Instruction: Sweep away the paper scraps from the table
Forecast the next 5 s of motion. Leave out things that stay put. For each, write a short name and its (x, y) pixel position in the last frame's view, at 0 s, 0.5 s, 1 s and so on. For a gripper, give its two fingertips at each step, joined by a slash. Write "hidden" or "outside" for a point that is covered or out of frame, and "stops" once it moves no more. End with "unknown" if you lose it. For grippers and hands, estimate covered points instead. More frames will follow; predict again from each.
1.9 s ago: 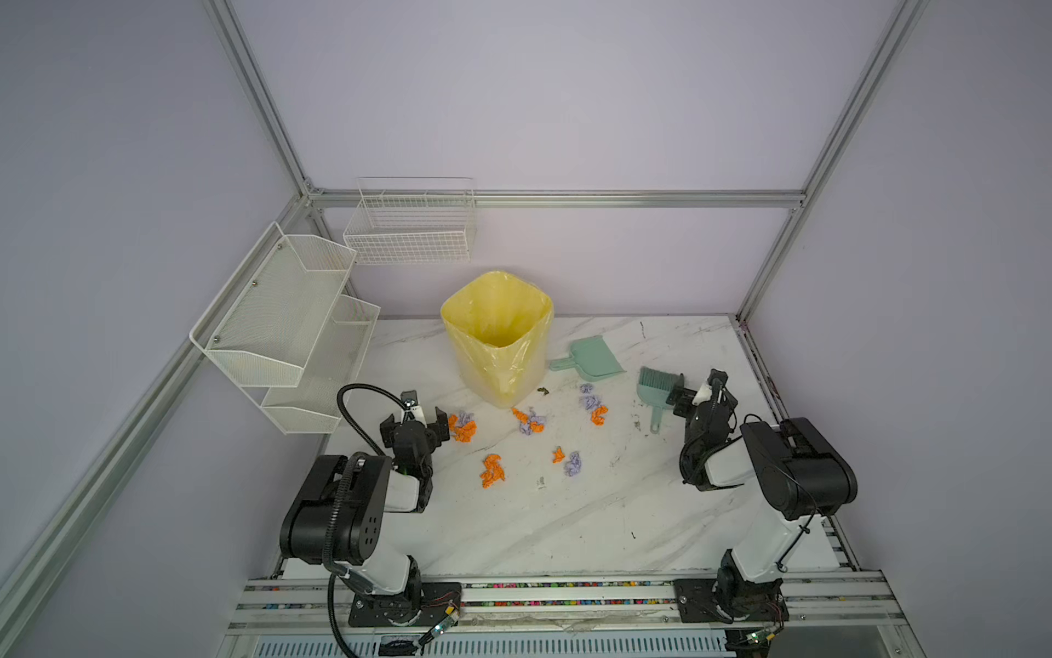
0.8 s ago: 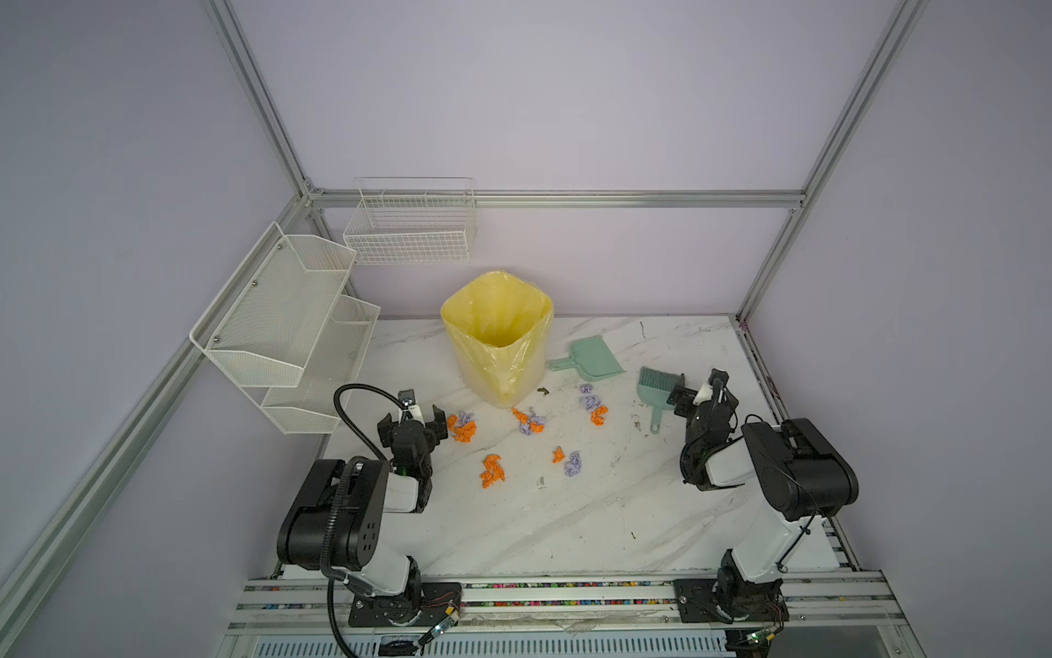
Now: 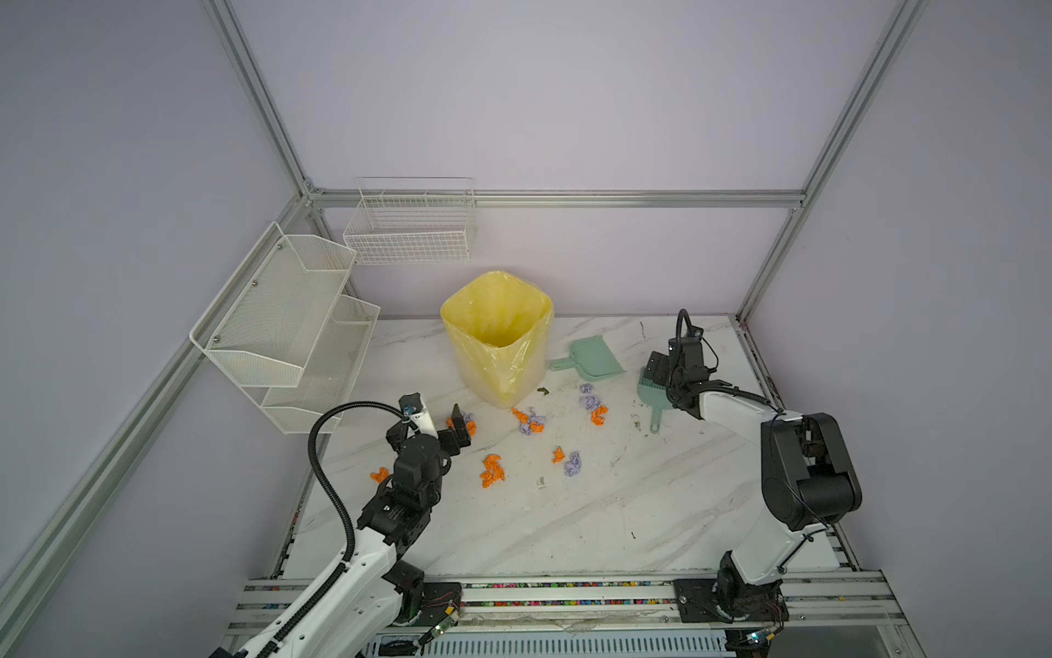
green hand brush: (658, 393) (658, 393) (658, 393) (658, 393) (654, 389) (621, 399) (612, 409) stops
purple paper scrap: (590, 401) (590, 401) hidden hidden (590, 401) (589, 403) (569, 420) stops
robot's left gripper: (412, 415)/(458, 406) (515, 409)/(557, 426) (571, 408)/(610, 426) (571, 395)/(610, 404) (554, 390)/(592, 394) (577, 381)/(613, 380) (589, 374)/(623, 371) (575, 374)/(611, 372) (564, 386)/(601, 384) stops
robot's right gripper: (654, 361)/(690, 372) (648, 397)/(678, 407) (651, 416)/(672, 423) (650, 419)/(663, 423) (651, 417)/(659, 419) (658, 393)/(660, 393) (649, 393)/(662, 397) (625, 425)/(638, 432) (626, 424)/(636, 436) (626, 422)/(633, 436) (622, 417)/(628, 431)

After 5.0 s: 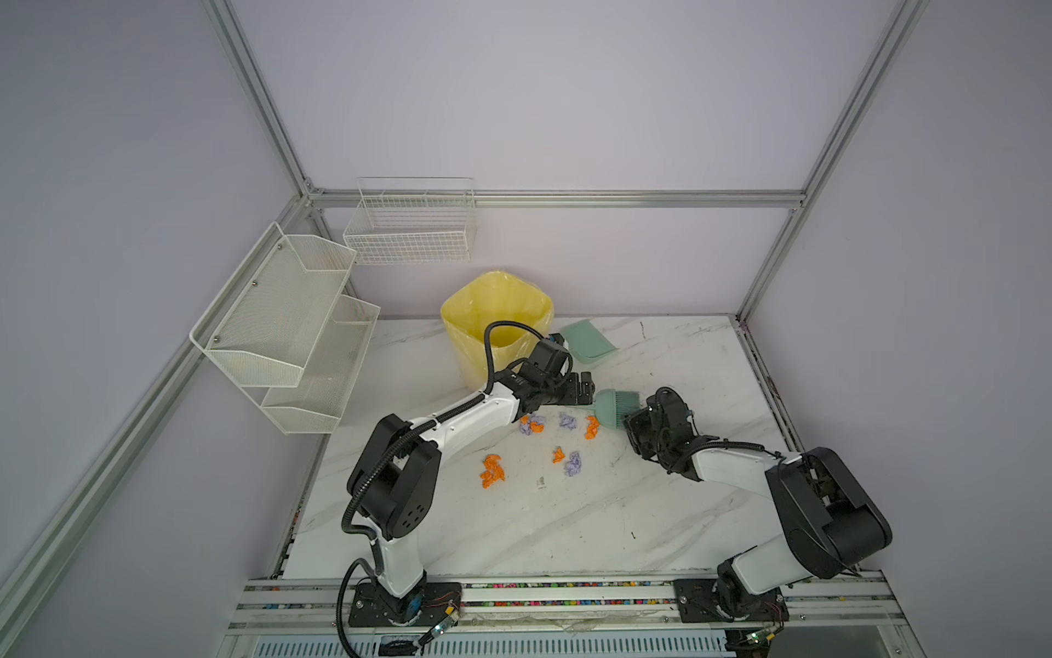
green hand brush: (612, 410) (612, 409) (614, 408) (625, 405) (645, 392) (640, 382) (633, 378) (628, 377) (628, 378) (626, 378) (628, 396)
bin with yellow liner: (498, 336) (498, 336) (498, 336) (498, 336) (498, 336) (498, 336) (490, 332) (479, 327) (469, 325) stops
robot's left gripper: (556, 388)/(594, 388) (555, 388)/(592, 387) (553, 389)/(591, 388) (551, 390)/(589, 389) (551, 391)/(589, 391) (577, 384)/(613, 381) (594, 382)/(621, 368) (602, 379)/(625, 360) (596, 366)/(615, 344) (605, 356)/(622, 333) (602, 355)/(621, 333)
robot's right gripper: (623, 417)/(629, 431) (625, 423)/(630, 434) (628, 426)/(629, 427) (644, 414)/(644, 415) (668, 381)/(668, 382) (651, 368)/(651, 368) (640, 366)/(640, 367) (640, 363)/(641, 363) (640, 367)/(641, 367) (640, 366)/(640, 366) (641, 385)/(641, 385)

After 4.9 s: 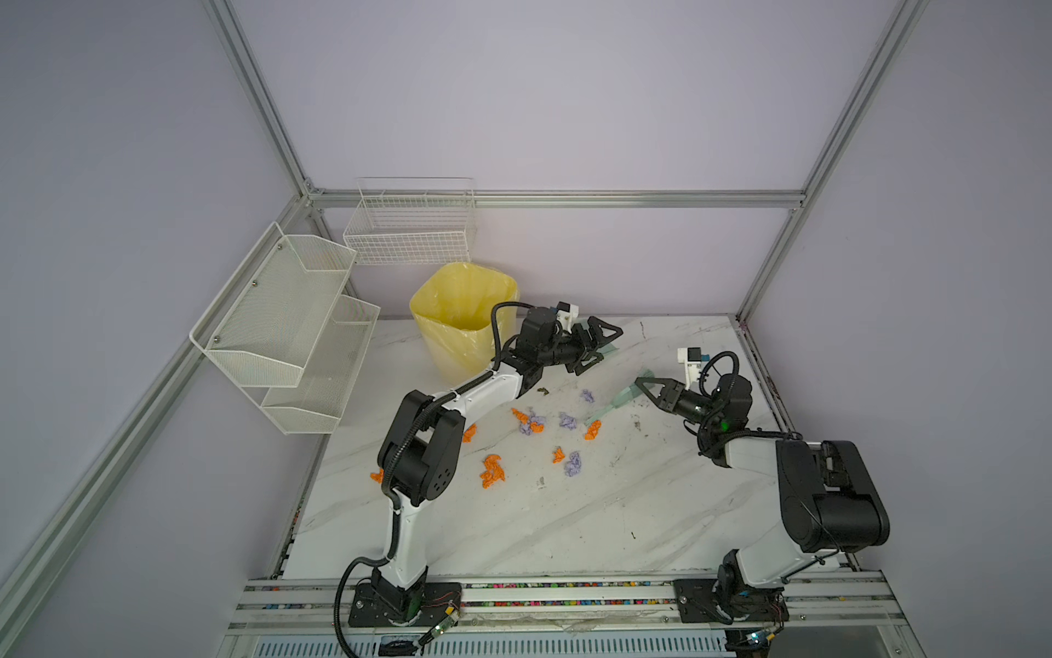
green hand brush: (625, 395) (641, 403) (648, 406) (649, 406) hidden (638, 392) (644, 388) (645, 379) (643, 368) (637, 366) (627, 350)
robot's left gripper: (604, 354)/(621, 331) (597, 363)/(618, 342) (593, 363)/(616, 344) (568, 365)/(598, 352) (558, 360)/(591, 349) (557, 361)/(590, 350) (560, 364)/(593, 354) (593, 383)/(623, 371) (619, 390)/(639, 381) (636, 382)/(639, 381) (628, 358)/(630, 357)
robot's right gripper: (637, 382)/(637, 382) (664, 408)/(664, 408) (684, 390)/(697, 406) (638, 416)/(656, 430) (615, 421)/(634, 434) (621, 419)/(629, 423) (641, 428)/(649, 431) (639, 405)/(647, 407) (638, 407)/(645, 409) (636, 409)/(644, 411) (629, 397)/(651, 407)

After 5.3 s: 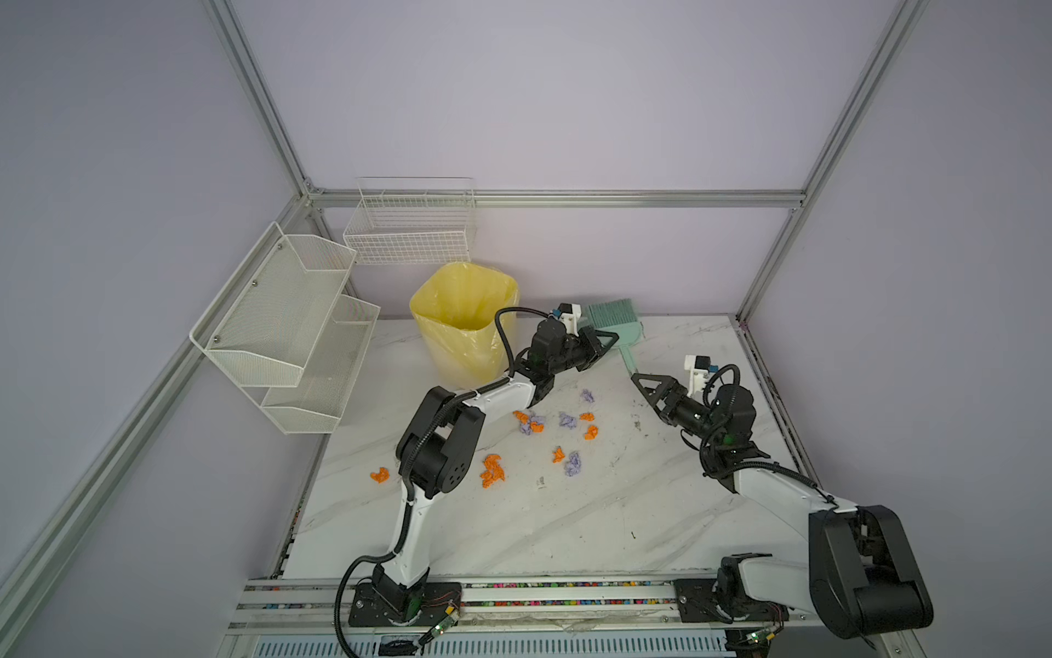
green hand brush: (618, 327) (621, 319) (625, 317) (638, 320) (672, 327) (674, 335) (672, 344) (668, 351) stops
robot's left gripper: (617, 338)/(618, 336) (622, 331)/(623, 329) (628, 332)/(629, 331) (623, 339)/(630, 331) (595, 334)/(630, 338) (562, 344)/(593, 360) (557, 340)/(583, 362) (550, 344)/(576, 364) (553, 340)/(578, 358) (552, 342)/(571, 356) (550, 354)/(565, 366)
robot's right gripper: (634, 377)/(643, 391) (638, 355)/(640, 366) (637, 353)/(638, 357) (641, 352)/(642, 354) (679, 358)/(680, 360) (682, 367)/(683, 368) (679, 373)/(681, 375) (675, 381)/(677, 383) stops

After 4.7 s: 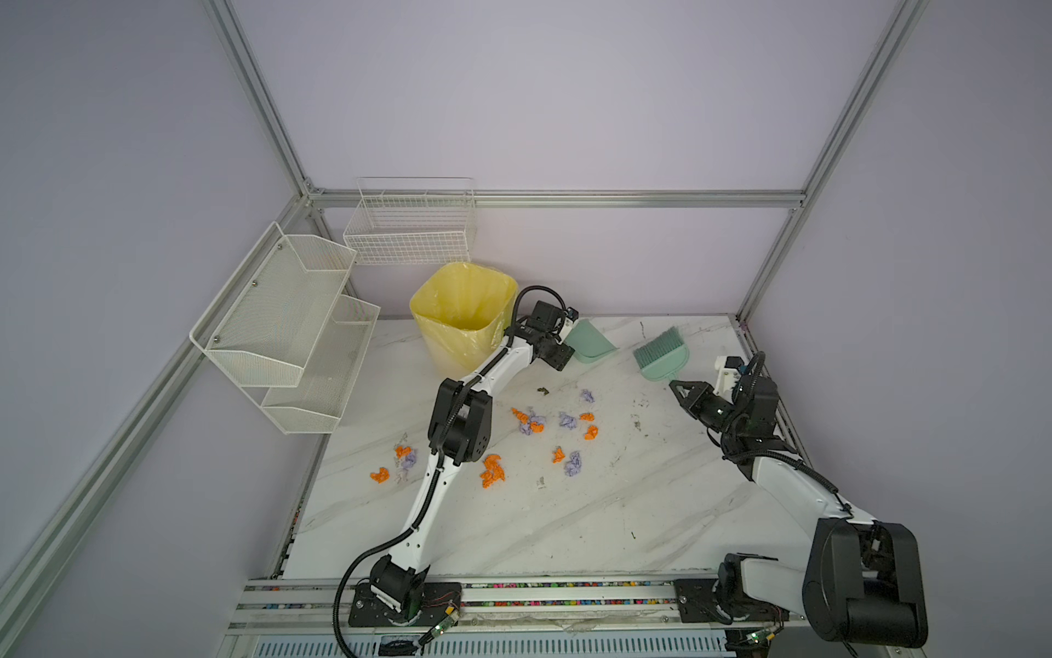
robot's left gripper: (551, 343)/(570, 357) (551, 354)/(565, 365) (557, 357)/(562, 361) (562, 361)/(568, 365) (557, 378)/(571, 386) stops

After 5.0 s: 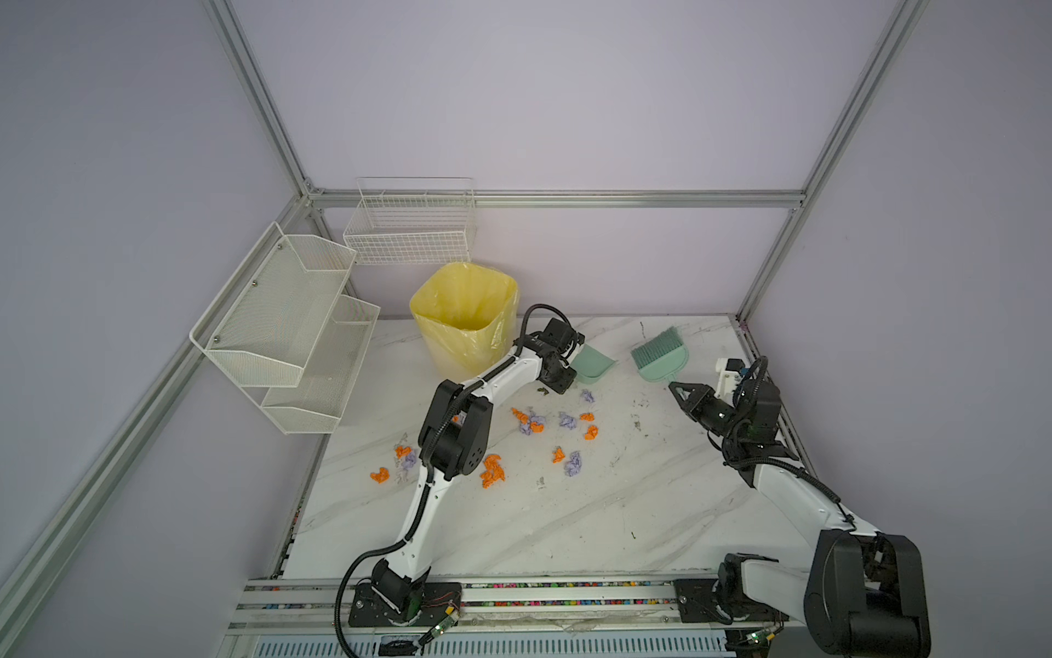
green hand brush: (662, 357) (662, 357) (664, 356) (669, 353) (657, 356) (643, 367) (632, 381) (621, 393) (613, 392) (608, 390) (592, 408)
green dustpan: (585, 362) (585, 362) (584, 362) (586, 328) (573, 352) (563, 392) (556, 432) (551, 468) (555, 486) (556, 495) (554, 495)
robot's left gripper: (557, 376)/(568, 384) (558, 381)/(565, 386) (558, 381)/(565, 386) (560, 353)/(568, 357) (543, 387)/(552, 392) (518, 430)/(527, 435) (510, 471)/(520, 476) (513, 509)/(523, 514) (520, 526)/(530, 531) stops
robot's right gripper: (671, 385)/(673, 387) (671, 385)/(673, 387) (672, 385)/(673, 387) (681, 374)/(683, 376) (657, 378)/(660, 379) (632, 397)/(636, 398) (635, 408)/(639, 408) (631, 414)/(635, 413) (623, 413)/(627, 412) (620, 413)/(624, 412) (602, 430)/(606, 429)

